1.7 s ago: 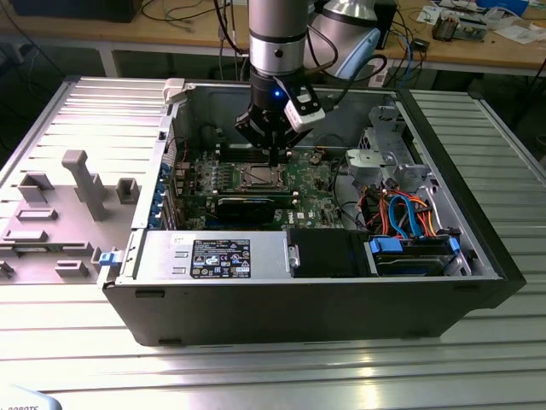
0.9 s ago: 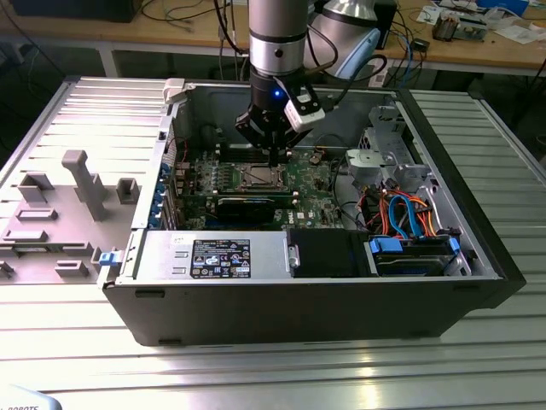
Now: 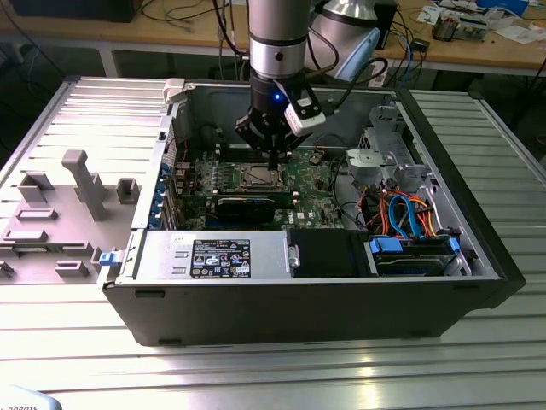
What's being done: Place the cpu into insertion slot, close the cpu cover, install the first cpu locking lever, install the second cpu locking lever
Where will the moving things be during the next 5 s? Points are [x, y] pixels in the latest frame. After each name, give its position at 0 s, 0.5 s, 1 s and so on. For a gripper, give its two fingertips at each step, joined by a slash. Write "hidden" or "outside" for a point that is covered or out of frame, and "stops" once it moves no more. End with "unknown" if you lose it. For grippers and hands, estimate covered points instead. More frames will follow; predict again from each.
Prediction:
gripper: [273, 167]/[273, 167] [268, 170]/[268, 170] [263, 171]/[262, 171] [262, 173]/[262, 173] [257, 176]/[257, 176] [255, 178]/[254, 178] [252, 181]/[252, 181] [251, 182]/[251, 182] [250, 183]/[250, 183] [250, 184]/[249, 184] [247, 186]/[247, 186]

